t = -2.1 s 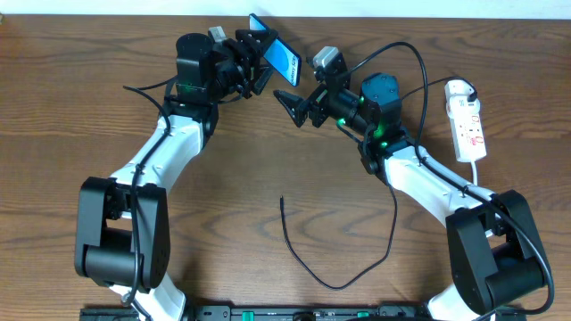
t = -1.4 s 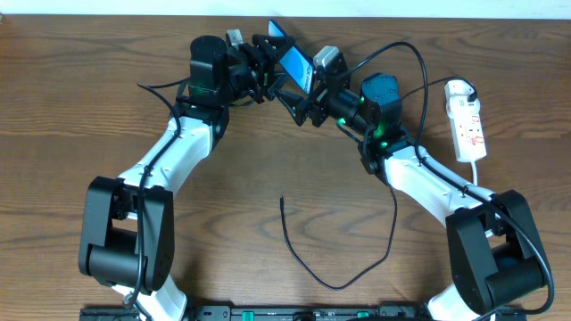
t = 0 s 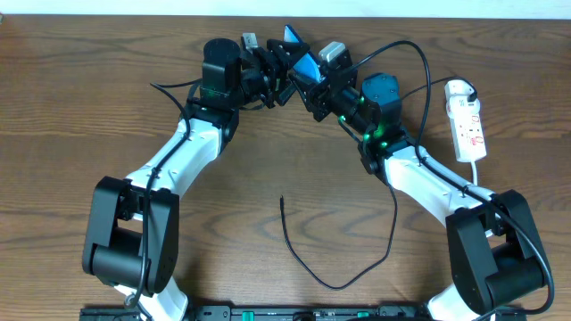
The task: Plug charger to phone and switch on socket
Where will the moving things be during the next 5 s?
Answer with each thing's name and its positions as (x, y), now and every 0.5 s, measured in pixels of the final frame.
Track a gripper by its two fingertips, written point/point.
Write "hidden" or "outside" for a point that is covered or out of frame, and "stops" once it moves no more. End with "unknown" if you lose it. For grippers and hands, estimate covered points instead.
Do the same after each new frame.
blue-screen Galaxy phone: (303, 58) (304, 58) (304, 58) (302, 68) (299, 70) (302, 64) (314, 46) (323, 36) (313, 39) (298, 49) (290, 55)
robot's left gripper: (303, 73)/(308, 48) (303, 74)/(309, 49) (303, 74)/(309, 48) (305, 58)/(305, 57) (299, 62)/(302, 38) (288, 54)/(289, 25) (284, 53)/(283, 24) (278, 51)/(277, 22) (273, 49)/(273, 20) (286, 50)/(288, 22) (284, 48)/(287, 21)
robot's right gripper: (291, 73)/(306, 61) (295, 70)/(306, 62) (296, 69)/(305, 62) (306, 66)/(306, 66) (303, 67)/(304, 67) (308, 64)/(308, 64) (322, 43)/(322, 43) (336, 31)/(336, 31) (327, 36)/(327, 36) (305, 48)/(305, 48) (298, 55)/(298, 55)

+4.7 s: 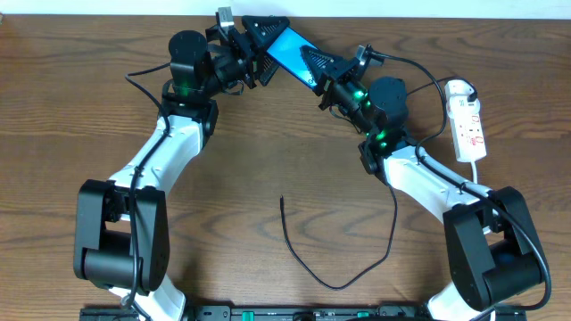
blue-screen Galaxy phone: (293, 53) (289, 57) (287, 59) (287, 59) (286, 58) (286, 58) (269, 52) (222, 50) (193, 56) (186, 61) (186, 61)
robot's left gripper: (285, 48)/(287, 21) (281, 53)/(284, 24) (282, 51)/(286, 23) (282, 43)/(284, 30) (283, 38)/(283, 36) (283, 38)/(283, 37) (275, 36)/(276, 34) (212, 28)/(212, 27) (179, 39)/(179, 38) stops
robot's right gripper: (303, 49)/(303, 49) (297, 56)/(297, 56) (297, 56)/(297, 56) (296, 56)/(296, 56) (296, 55)/(296, 56) (296, 53)/(295, 57) (299, 38)/(291, 70) (292, 44)/(289, 72) (275, 65)/(296, 87) (282, 72)/(315, 86) (273, 134)/(305, 143)

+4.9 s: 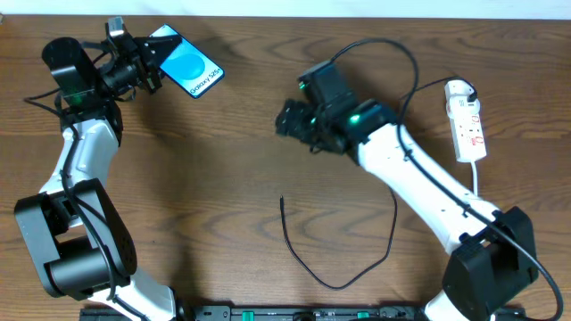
blue-screen Galaxy phone: (186, 61) (186, 61) (186, 61) (187, 61) (189, 61) (190, 61) (190, 60) (190, 59) (189, 59) (180, 59) (174, 59)
robot's left gripper: (180, 40)/(180, 39) (180, 41)/(180, 39) (180, 41)/(180, 39) (187, 41)/(186, 40) (186, 40)/(186, 39) (186, 40)/(186, 39) (186, 40)/(186, 39) (185, 39)/(185, 38) (184, 38)/(183, 36) (167, 38)/(166, 37) (167, 38)/(167, 36)
robot's right gripper: (278, 122)/(308, 133) (272, 146)/(306, 152) (274, 167)/(308, 171) (282, 182)/(315, 182) (289, 203)/(319, 196) (287, 206)/(317, 198) (285, 209)/(322, 195) (284, 205)/(323, 191) (268, 213)/(309, 200) (265, 204)/(302, 198) (277, 209)/(297, 206)

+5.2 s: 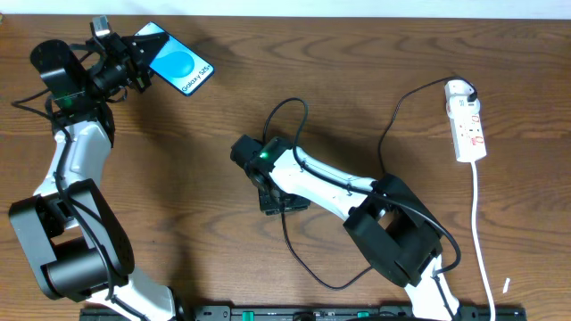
black charger cable: (364, 196) (366, 195) (365, 188) (349, 167) (338, 160) (332, 156) stops
robot's left gripper: (167, 38)/(167, 36) (167, 38)/(167, 37) (167, 38)/(167, 36) (167, 38)/(167, 36) (171, 42)/(171, 40) (171, 39)/(171, 38) (173, 37)/(173, 36) (183, 28)/(183, 27) stops
robot's right gripper: (279, 208)/(295, 206) (288, 207)/(288, 207) (285, 189)/(285, 189) (245, 133)/(245, 133) (226, 116)/(226, 116) (221, 116)/(221, 116) (219, 114)/(219, 114) stops

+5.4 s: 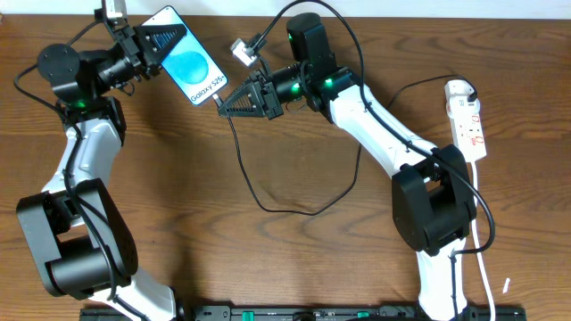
robot's left gripper: (185, 30)/(185, 29) (186, 30)/(185, 29) (188, 31)/(188, 30) (190, 33)/(190, 32) (192, 36)/(192, 36) stops

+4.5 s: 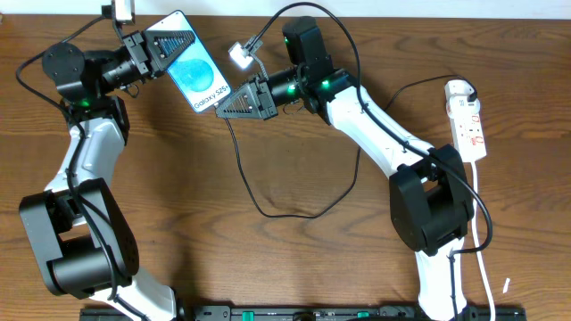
blue-screen Galaxy phone: (189, 62) (189, 62) (191, 64) (192, 66) (188, 68) (186, 70) (186, 70) (189, 76) (196, 84) (202, 96) (204, 109)
black charger cable: (329, 156) (329, 156) (330, 157) (330, 157) (328, 158) (327, 158) (327, 158) (327, 160) (329, 162) (332, 163) (335, 167)
robot's left gripper: (194, 37)/(194, 37) (194, 37)/(194, 37) (194, 37)/(194, 37) (199, 40)/(199, 40) (191, 43)/(191, 43) (191, 44)/(191, 44) (192, 45)/(192, 45) (193, 49)/(193, 49) (199, 66)/(199, 66) (197, 72)/(197, 71) (198, 93)/(198, 92)
robot's right gripper: (216, 111)/(216, 111) (216, 111)/(216, 111) (215, 111)/(215, 111) (214, 109)/(215, 106) (213, 114)/(216, 99) (230, 96)/(234, 83) (259, 80)/(282, 80) (264, 77)/(290, 76) stops

